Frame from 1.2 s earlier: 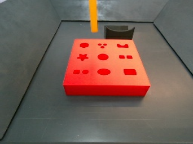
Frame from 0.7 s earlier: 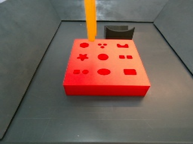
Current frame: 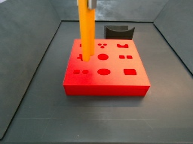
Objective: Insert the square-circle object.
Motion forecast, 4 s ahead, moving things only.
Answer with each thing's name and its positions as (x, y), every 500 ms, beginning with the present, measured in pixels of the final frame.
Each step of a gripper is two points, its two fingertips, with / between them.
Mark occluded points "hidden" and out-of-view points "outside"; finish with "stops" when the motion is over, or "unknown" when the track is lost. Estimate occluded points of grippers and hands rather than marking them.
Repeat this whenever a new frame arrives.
orange two-pronged peg: (86, 23) (85, 26) (83, 29) (80, 33) (80, 35) (79, 42) (77, 47) (76, 54) (77, 62)
white robot gripper: (92, 8)/(79, 5) (89, 14)/(80, 10) (84, 19)/(80, 14) (79, 25)/(80, 19) (79, 27)/(80, 21) (77, 34)/(79, 28) (75, 39)/(77, 33) (73, 46)/(76, 39) (74, 56)/(77, 49)

